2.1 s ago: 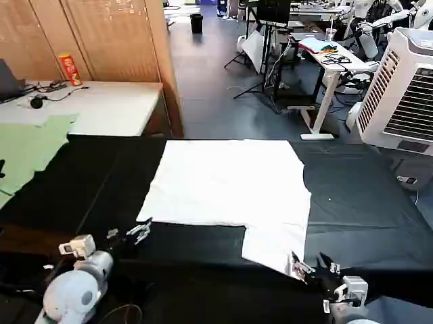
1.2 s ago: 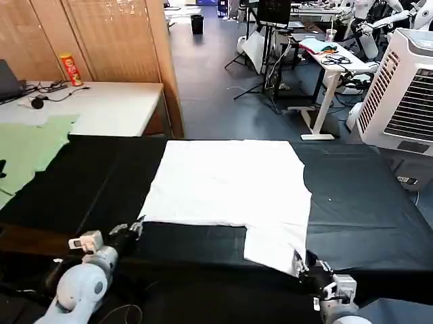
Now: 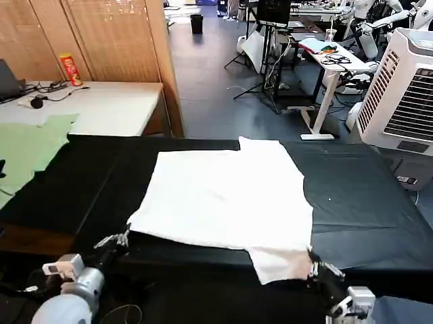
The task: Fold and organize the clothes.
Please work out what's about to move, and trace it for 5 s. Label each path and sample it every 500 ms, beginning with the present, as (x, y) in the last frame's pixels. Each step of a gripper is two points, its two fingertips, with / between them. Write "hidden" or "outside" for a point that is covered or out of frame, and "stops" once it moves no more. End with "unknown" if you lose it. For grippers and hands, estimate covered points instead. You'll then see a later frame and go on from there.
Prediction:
white T-shirt: (232, 203) (230, 186) (229, 183) (227, 180) (227, 181) (227, 182) (227, 184) (226, 193) (224, 205) stops
robot's left gripper: (131, 225)/(131, 225) (132, 204)/(132, 204) (134, 190)/(134, 190) (131, 184)/(152, 182) (129, 192)/(150, 191) (138, 200)/(147, 199) (142, 205)/(142, 205) (136, 218)/(136, 218) (118, 235)/(142, 238) (109, 236)/(135, 238) (119, 181)/(142, 180)
robot's right gripper: (309, 239)/(309, 239) (303, 201)/(304, 201) (295, 189)/(295, 189) (283, 189)/(304, 188) (288, 210)/(310, 207) (290, 217)/(303, 215) (300, 217)/(301, 217) (307, 236)/(308, 236) (295, 252)/(319, 248) (295, 233)/(321, 229) (290, 174)/(313, 171)

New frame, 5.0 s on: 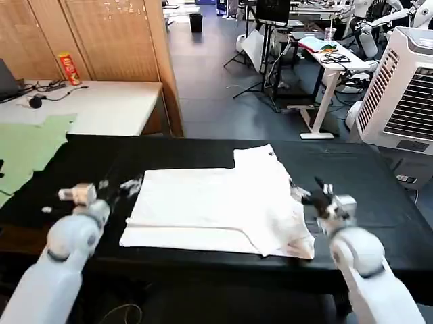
white T-shirt: (224, 207) (224, 207) (224, 207) (224, 207) (224, 207) (220, 208) (218, 213) (217, 219) (216, 221) stops
robot's left gripper: (119, 181)/(142, 180) (139, 157)/(158, 155) (142, 169)/(160, 167) (153, 169)/(153, 169) (154, 166)/(154, 166) (146, 165)/(146, 165) (141, 180)/(141, 180) (138, 194)/(138, 194) (134, 207)/(134, 207) (121, 216)/(144, 221) (118, 191)/(140, 190)
robot's right gripper: (290, 174)/(313, 171) (276, 151)/(295, 149) (266, 154)/(284, 153) (273, 159)/(276, 159) (275, 155)/(276, 155) (279, 151)/(281, 151) (286, 185)/(288, 185) (286, 210)/(288, 209) (288, 211)/(289, 211) (281, 213)/(302, 207) (290, 183)/(312, 181)

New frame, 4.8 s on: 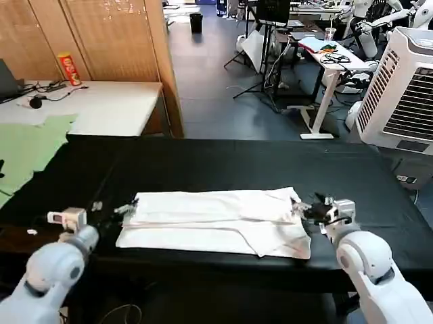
white T-shirt: (215, 222) (215, 222) (215, 222) (214, 221) (213, 221) (212, 221) (212, 221) (213, 221) (207, 220) (174, 216) (155, 215)
robot's left gripper: (119, 202)/(143, 205) (125, 191)/(145, 188) (137, 195)/(138, 195) (140, 193)/(140, 193) (123, 189)/(144, 188) (110, 183)/(131, 182) (122, 205)/(143, 203) (131, 212)/(143, 211) (140, 214)/(140, 214) (112, 202)/(112, 202) (82, 191)/(82, 191)
robot's right gripper: (291, 196)/(313, 191) (285, 182)/(305, 180) (284, 186)/(296, 185) (288, 187)/(290, 187) (281, 191)/(301, 191) (293, 185)/(316, 186) (298, 183)/(322, 185) (295, 184)/(319, 185) (290, 185)/(315, 184) (294, 184)/(319, 184) (289, 187)/(314, 187)

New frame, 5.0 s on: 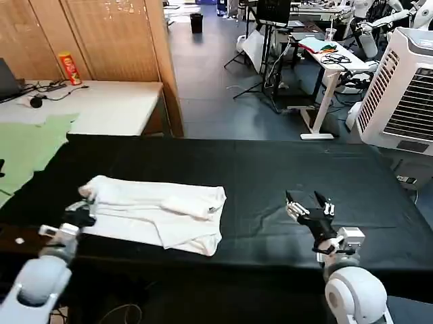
white T-shirt: (155, 215) (174, 217) (177, 218) (178, 218) (178, 218) (178, 218) (179, 218) (183, 217) (188, 217) stops
robot's left gripper: (82, 191)/(82, 191) (172, 204)/(172, 204) (196, 205)/(218, 213) (217, 207)/(240, 214) (158, 187)/(182, 194) (125, 189)/(151, 195) (124, 192)/(150, 197) (126, 193)/(152, 197) (129, 195)/(154, 199) (147, 198)/(164, 195) (152, 196)/(165, 190)
robot's right gripper: (289, 187)/(314, 187) (299, 192)/(325, 194) (298, 196)/(325, 197) (283, 196)/(308, 195) (233, 201)/(255, 193) (185, 204)/(204, 190) (195, 201)/(211, 186) (237, 187)/(257, 178) (233, 194)/(254, 186) (236, 199)/(259, 194) (244, 203)/(268, 198)

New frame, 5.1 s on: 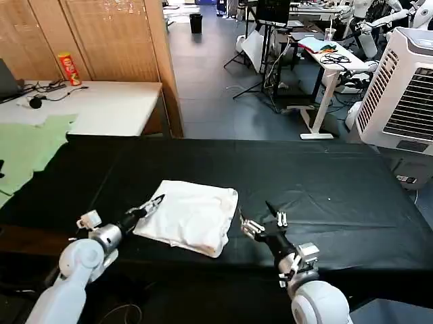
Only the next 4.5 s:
white T-shirt: (188, 217) (155, 210) (123, 203) (88, 193) (118, 201) (152, 212) (156, 212) (159, 213) (196, 213) (201, 214)
robot's left gripper: (151, 198)/(164, 192) (158, 199)/(158, 199) (134, 198)/(134, 198) (77, 177)/(77, 177) (118, 175)/(118, 175) (174, 188)/(198, 195) (163, 189)/(187, 196) (148, 192)/(173, 197) (141, 196)/(166, 200) (134, 201)/(159, 203)
robot's right gripper: (242, 204)/(266, 199) (241, 204)/(265, 199) (238, 210)/(262, 204) (231, 209)/(254, 202) (233, 214)/(257, 207) (221, 225)/(244, 218) (198, 220)/(219, 216) (194, 216)/(195, 216) (216, 213)/(221, 212) (243, 207)/(265, 200)

